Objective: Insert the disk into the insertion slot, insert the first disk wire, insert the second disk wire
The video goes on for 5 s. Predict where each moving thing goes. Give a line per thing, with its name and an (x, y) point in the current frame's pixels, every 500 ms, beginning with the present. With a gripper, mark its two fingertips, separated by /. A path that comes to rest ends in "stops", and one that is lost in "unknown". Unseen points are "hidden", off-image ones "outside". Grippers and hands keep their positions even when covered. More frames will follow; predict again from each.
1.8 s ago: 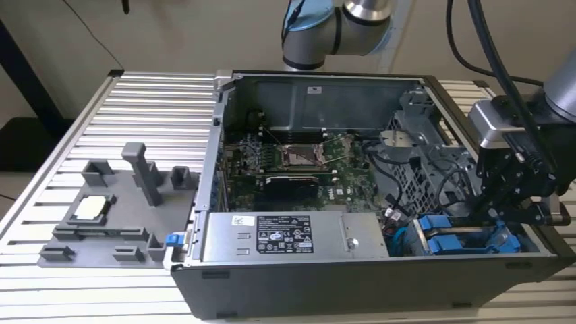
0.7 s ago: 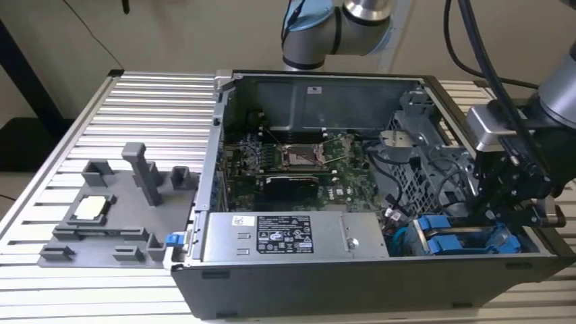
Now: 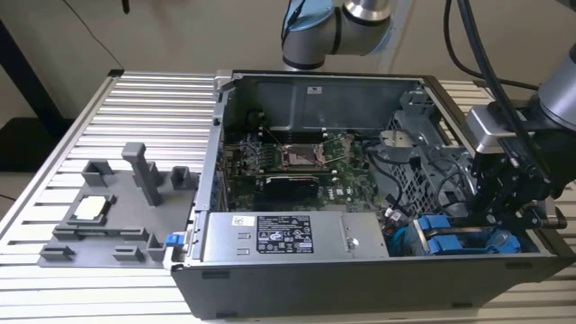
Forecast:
gripper: (476, 210)/(482, 221) (476, 209)/(482, 221) (483, 201)/(490, 213) (486, 198)/(493, 209) (486, 198)/(493, 209) (488, 200)/(492, 206) (488, 201)/(492, 206) (481, 204)/(485, 210) (477, 207)/(481, 213) stops

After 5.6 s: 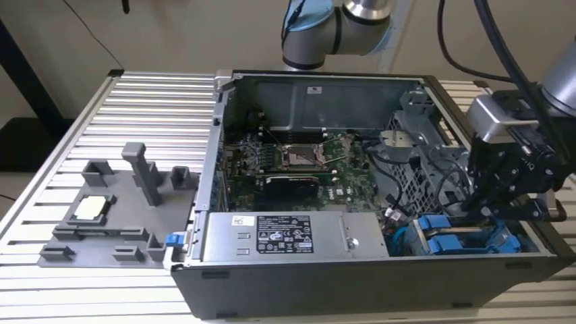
black disk cable: (452, 184) (452, 185) (452, 186) (452, 186) (454, 182) (455, 180) (456, 177) stops
gripper: (471, 210)/(474, 215) (469, 213)/(472, 219) (469, 213)/(472, 219) (467, 210)/(474, 221) (473, 203)/(480, 214) (477, 199)/(484, 210) (486, 189)/(494, 200) (495, 185)/(503, 196) (503, 181)/(511, 192) stops

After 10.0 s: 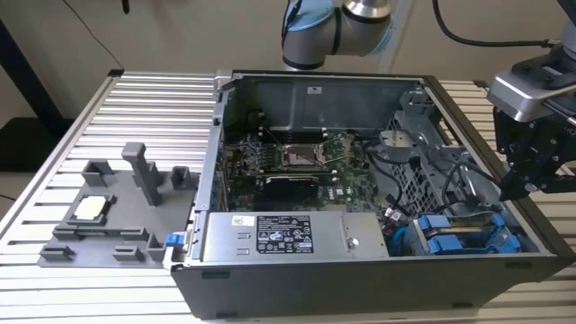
gripper: (510, 187)/(516, 193) (501, 189)/(507, 195) (497, 189)/(502, 195) (495, 193)/(500, 199) (492, 195)/(497, 201) (489, 195)/(494, 201) (489, 200)/(493, 207) (487, 205)/(492, 211) (485, 207)/(489, 213) stops

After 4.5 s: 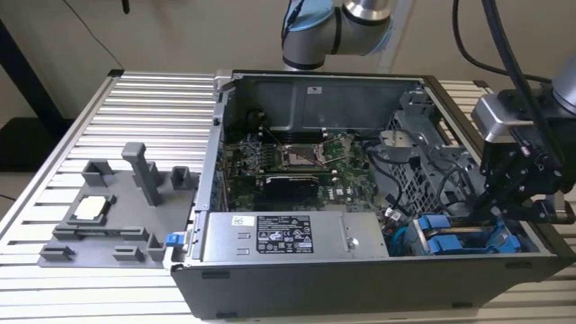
gripper: (483, 208)/(486, 214) (482, 208)/(485, 214) (482, 208)/(486, 215) (480, 211)/(483, 218) (479, 217)/(482, 224) (476, 221)/(480, 228) (476, 220)/(480, 228) (478, 216)/(483, 226) (482, 211)/(488, 222) (485, 206)/(490, 217) (489, 197)/(495, 208)

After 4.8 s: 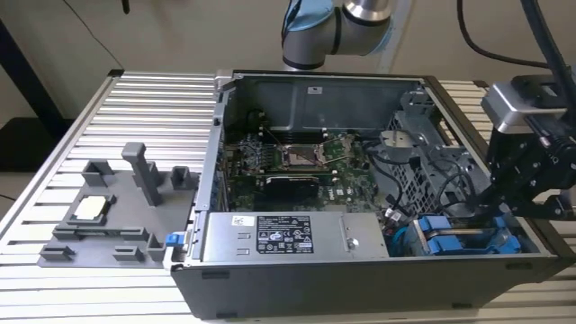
gripper: (487, 202)/(493, 212) (494, 191)/(500, 201) (496, 182)/(503, 192) (494, 179)/(500, 190) (480, 171)/(486, 181) (457, 164)/(462, 173) (441, 158)/(445, 167) (428, 153)/(432, 161) (417, 149)/(420, 158) (413, 151)/(417, 159) (412, 154)/(416, 162)

